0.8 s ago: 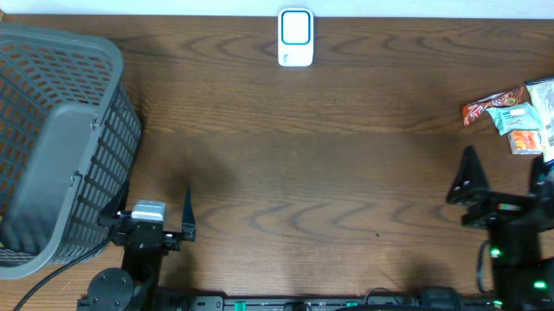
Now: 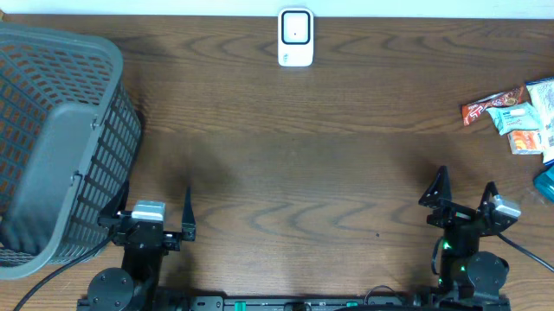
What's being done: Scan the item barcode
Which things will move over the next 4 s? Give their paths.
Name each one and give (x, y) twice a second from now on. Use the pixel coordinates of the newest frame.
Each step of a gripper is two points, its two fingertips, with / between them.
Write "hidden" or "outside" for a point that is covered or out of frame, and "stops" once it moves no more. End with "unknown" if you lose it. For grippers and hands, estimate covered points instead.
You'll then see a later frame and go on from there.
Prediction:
robot's left gripper: (129, 181)/(185, 186) (129, 181)/(185, 186) (129, 181)/(185, 186) (129, 182)/(185, 186) (135, 174)/(185, 175) stops

